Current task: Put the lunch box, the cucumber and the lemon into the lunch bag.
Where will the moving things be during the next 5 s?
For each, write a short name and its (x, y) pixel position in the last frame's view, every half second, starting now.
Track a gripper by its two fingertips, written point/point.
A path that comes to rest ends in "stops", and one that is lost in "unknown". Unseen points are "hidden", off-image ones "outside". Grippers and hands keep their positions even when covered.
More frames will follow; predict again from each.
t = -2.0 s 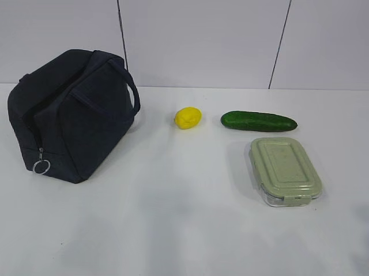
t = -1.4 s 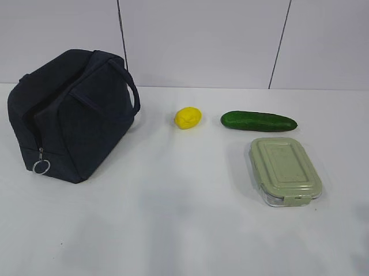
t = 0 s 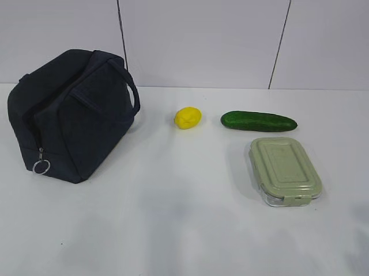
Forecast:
robot's right gripper: outside outside outside outside outside outside (368, 4)/outside outside outside (358, 104)/outside (354, 126)/(367, 141)

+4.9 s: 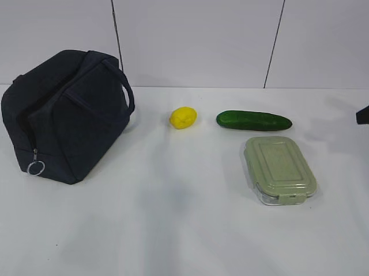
robot's right gripper: (358, 117)/outside (335, 150)/(345, 165) (329, 158)/(337, 171) (325, 152)/(334, 166) (320, 150)/(329, 167) (311, 147)/(320, 162) (303, 158)/(312, 173) (291, 160)/(300, 174) (292, 162)/(300, 173) stops

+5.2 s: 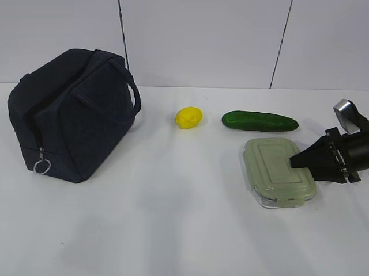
robot's left gripper: outside outside outside outside outside outside outside outside outside outside outside/(4, 24)

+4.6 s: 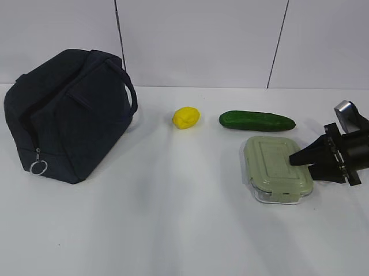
dark navy lunch bag: (73, 115) (73, 115) (72, 115) (71, 115) (70, 115) (69, 114) (68, 111) (66, 109) (87, 117) (113, 129) (116, 131)
green-lidded lunch box: (278, 170) (278, 170) (278, 170) (278, 170) (278, 170) (278, 169) (280, 169) (281, 169) (282, 166) (286, 153) (288, 125)
robot's left gripper: outside (1, 49)/(16, 40) (36, 67)/(51, 64) (47, 78)/(62, 75) (59, 72)/(73, 70) (68, 76)/(69, 76) (68, 63)/(68, 63) (80, 52)/(80, 52) (89, 74)/(90, 74) (122, 72)/(122, 72) (124, 80)/(125, 80)
robot's right gripper: (292, 161)/(298, 173) (292, 161)/(298, 173) (292, 161)/(298, 173) (291, 161)/(298, 173) (291, 162)/(298, 173) (291, 162)/(298, 173) (291, 162)/(298, 173) (293, 161)/(300, 172) (295, 158)/(303, 168) (300, 143)/(307, 153) (306, 115)/(314, 126)

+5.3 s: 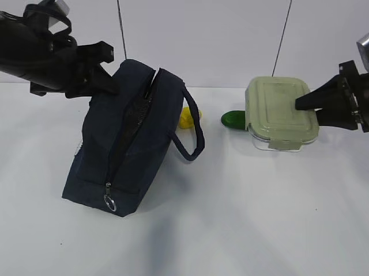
dark navy lunch bag: (125, 139) (131, 136) (131, 137) (135, 137) (147, 137) (158, 131) (155, 127) (145, 124) (141, 120) (140, 114) (144, 118)
green-lidded lunch box: (281, 113) (253, 92) (227, 66) (208, 54) (202, 51) (201, 56) (201, 73) (203, 99) (205, 106) (208, 108) (196, 111)
robot's left gripper: (139, 91)/(139, 91) (140, 89)/(141, 89) (141, 90)/(141, 90) (153, 94)/(153, 94) (161, 90)/(161, 90) (167, 83)/(167, 82) (178, 76)/(178, 76) (179, 76)/(180, 76) (180, 73)/(181, 73) (186, 68)/(186, 67) (199, 72)/(200, 72)
robot's right gripper: (297, 104)/(304, 116) (277, 79)/(283, 93) (243, 56)/(248, 73) (223, 45)/(227, 63) (222, 44)/(226, 61) (222, 46)/(226, 63) (221, 62)/(227, 76) (218, 94)/(225, 105) (220, 98)/(227, 109) (221, 100)/(229, 110) (206, 98)/(214, 108)

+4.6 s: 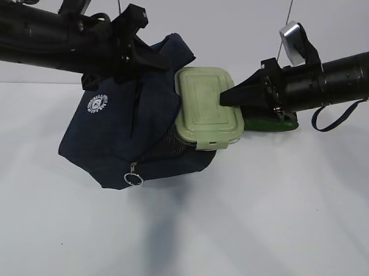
dark navy lunch bag: (140, 114) (144, 119) (147, 123) (146, 121) (151, 120) (153, 120) (154, 121) (155, 123) (157, 126) (164, 129) (173, 134)
green-lidded lunch box: (208, 108) (194, 111) (183, 114) (182, 113) (183, 113) (184, 114) (185, 114) (187, 115) (188, 117) (189, 119) (192, 123)
robot's left gripper: (189, 69)/(189, 68) (199, 72)/(200, 72) (208, 81)/(208, 81) (209, 80)/(209, 80) (216, 87)/(216, 86) (208, 83)/(208, 83) (208, 88)/(209, 88) (212, 93)/(212, 93) (214, 94)/(214, 93) (216, 86)/(216, 86) (226, 89)/(227, 88)
robot's right gripper: (220, 98)/(228, 109) (203, 97)/(211, 107) (190, 101)/(198, 109) (188, 98)/(196, 106) (188, 102)/(196, 106) (188, 101)/(195, 102) (188, 97)/(195, 99) (188, 100)/(196, 101) (189, 103)/(196, 105) (189, 104)/(196, 105) (191, 111)/(199, 111)

